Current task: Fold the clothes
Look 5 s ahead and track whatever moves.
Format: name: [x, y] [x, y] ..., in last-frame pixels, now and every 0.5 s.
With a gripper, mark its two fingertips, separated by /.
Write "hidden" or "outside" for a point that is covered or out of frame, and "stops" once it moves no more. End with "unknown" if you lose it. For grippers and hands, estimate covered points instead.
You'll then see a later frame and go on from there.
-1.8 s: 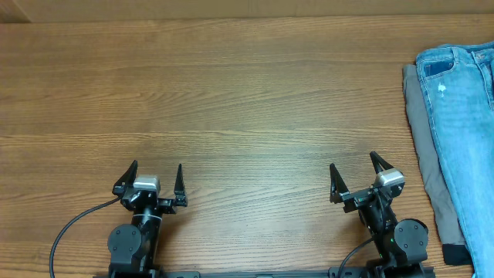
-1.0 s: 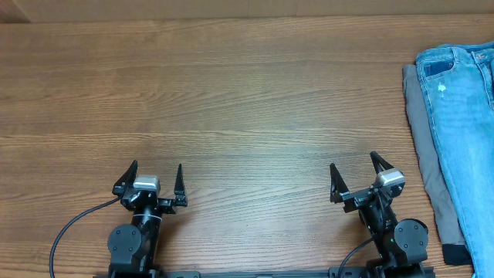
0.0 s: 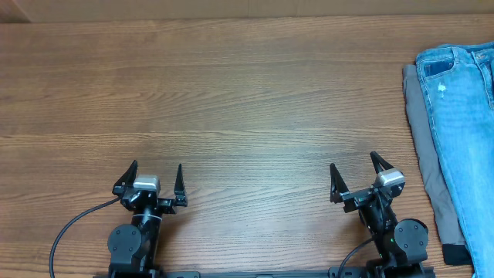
blue jeans: [466, 139] [466, 139] [466, 139] [466, 139] [466, 139] [466, 139] [469, 141] [404, 152] [398, 152] [396, 152] [357, 159]
robot's left gripper: [137, 161]/[179, 165] [138, 161]/[179, 165] [127, 169]/[172, 171] [133, 158]/[178, 159] [133, 159]/[178, 160] [133, 160]/[178, 159] [134, 160]/[178, 159] [134, 160]/[179, 159] [135, 160]/[180, 159] [135, 160]/[180, 159] [135, 154]/[179, 154]
robot's right gripper: [332, 165]/[370, 153] [333, 164]/[370, 154] [346, 152]/[385, 150] [413, 36]/[458, 51] [425, 84]/[463, 95] [422, 98]/[449, 107] [439, 88]/[446, 90] [287, 75]/[293, 73] [274, 87]/[294, 79] [285, 116]/[307, 110] [240, 124]/[240, 124]

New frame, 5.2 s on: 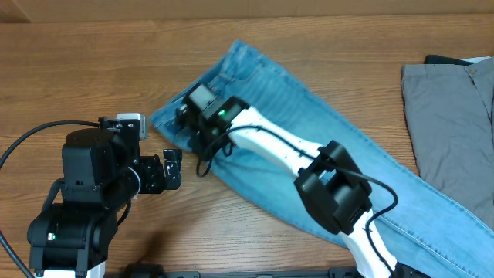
blue jeans: [321, 166] [326, 170] [325, 168] [319, 165] [251, 167] [239, 177] [239, 177] [234, 171] [226, 163] stops
robot's left gripper: [135, 153]/[179, 153] [142, 143]/[181, 142] [225, 130]/[252, 126] [209, 134]/[209, 134] [100, 172]/[103, 168] [103, 181]/[129, 156] [121, 170]/[152, 151] [120, 160]/[151, 141] [115, 144]/[147, 125] [116, 146]/[148, 127] [129, 141]/[162, 125]
robot's right gripper: [200, 150]/[200, 150] [266, 87]/[303, 77] [358, 91]/[407, 96] [361, 93]/[399, 97] [361, 110]/[397, 113] [317, 167]/[350, 171] [319, 178]/[349, 186] [306, 134]/[332, 141] [312, 95]/[346, 96] [396, 109]/[430, 131] [382, 139]/[412, 158]

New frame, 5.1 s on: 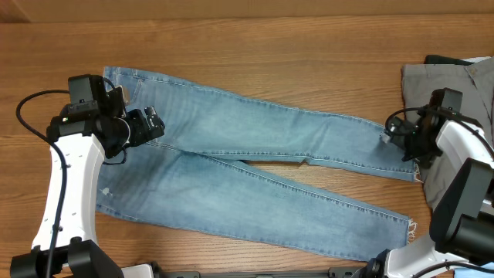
blue jeans: [226, 163] [226, 163] [226, 162] [229, 158] [224, 159] [224, 158] [214, 126] [205, 141] stops
robot's left gripper: [129, 141]/[162, 125] [130, 143]/[163, 128] [130, 145]/[163, 129] [122, 118]/[156, 106] [95, 95]/[127, 83] [125, 88]/[125, 88] [82, 66]/[82, 66] [66, 98]/[92, 83] [93, 122]/[117, 106] [104, 103]/[135, 92] [124, 168]/[154, 156]
robot's right gripper: [383, 138]/[411, 156] [393, 140]/[414, 154] [396, 138]/[396, 138] [398, 89]/[398, 89] [392, 92]/[392, 92] [393, 91]/[394, 91] [399, 51]/[399, 51] [365, 72]/[397, 83] [380, 104]/[414, 120] [396, 131]/[432, 157] [373, 178]/[398, 209]

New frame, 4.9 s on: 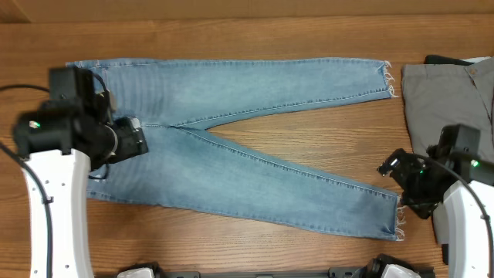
blue jeans: [205, 141] [205, 141] [204, 134] [204, 129] [208, 125] [210, 124] [210, 124] [209, 125] [204, 135] [201, 126] [208, 103]
robot's left gripper: [112, 153]/[144, 141] [138, 192]/[165, 178] [138, 193]/[166, 179] [138, 194]/[165, 180] [103, 207]/[131, 180] [69, 222]/[85, 188] [70, 206]/[85, 176] [85, 187]/[86, 187] [59, 204]/[59, 203] [47, 174]/[47, 173] [47, 128]/[47, 127]
robot's right gripper: [378, 169]/[406, 198] [362, 194]/[382, 225] [365, 192]/[381, 221] [362, 187]/[362, 187] [387, 145]/[387, 145] [387, 148]/[387, 148] [387, 149]/[387, 149] [388, 150]/[388, 150] [391, 159]/[391, 159] [382, 122]/[382, 122] [377, 90]/[377, 90]

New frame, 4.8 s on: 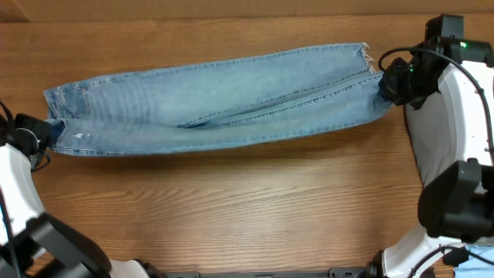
blue jeans: [208, 105] [208, 100] [208, 96] [209, 96] [211, 98] [212, 100] [209, 97] [205, 93] [206, 105] [211, 111] [217, 115]
robot's left gripper: [41, 137]/[41, 136] [59, 109]/[59, 108] [66, 132]/[67, 131] [70, 142]/[71, 141] [71, 150]/[76, 145] [73, 147]/[74, 147] [73, 146]/[75, 143] [73, 146]/[75, 144] [76, 150]/[77, 150] [84, 154]/[84, 153] [82, 137]/[82, 137]
robot's right gripper: [381, 93]/[381, 93] [372, 84]/[372, 84] [364, 58]/[383, 70] [345, 55]/[371, 65] [360, 106]/[380, 111] [372, 92]/[373, 92] [357, 25]/[383, 38] [346, 53]/[371, 61] [363, 95]/[363, 96] [368, 134]/[368, 134] [369, 114]/[371, 115]

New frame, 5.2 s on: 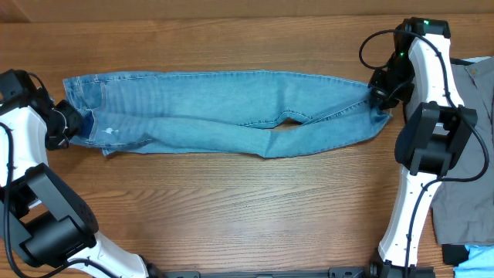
blue jeans: [220, 114] [220, 110] [221, 106] [221, 106] [221, 106] [220, 105] [219, 104] [219, 102] [218, 100] stops
robot's left gripper: [77, 129]/[78, 129] [67, 101]/[67, 100] [70, 106]/[70, 105] [72, 110]/[72, 109] [72, 112]/[73, 111] [73, 112]/[74, 111] [44, 110]/[44, 109] [43, 107]/[44, 106] [59, 96]/[60, 95] [70, 112]/[79, 96] [88, 123]/[98, 111]
robot's right gripper: [372, 108]/[377, 110] [391, 98]/[401, 103] [385, 135]/[394, 141] [392, 111]/[421, 129] [371, 128]/[395, 147] [377, 143]/[377, 143] [414, 122]/[414, 122] [415, 116]/[415, 116] [402, 110]/[402, 110] [391, 91]/[408, 107] [378, 117]/[382, 120]

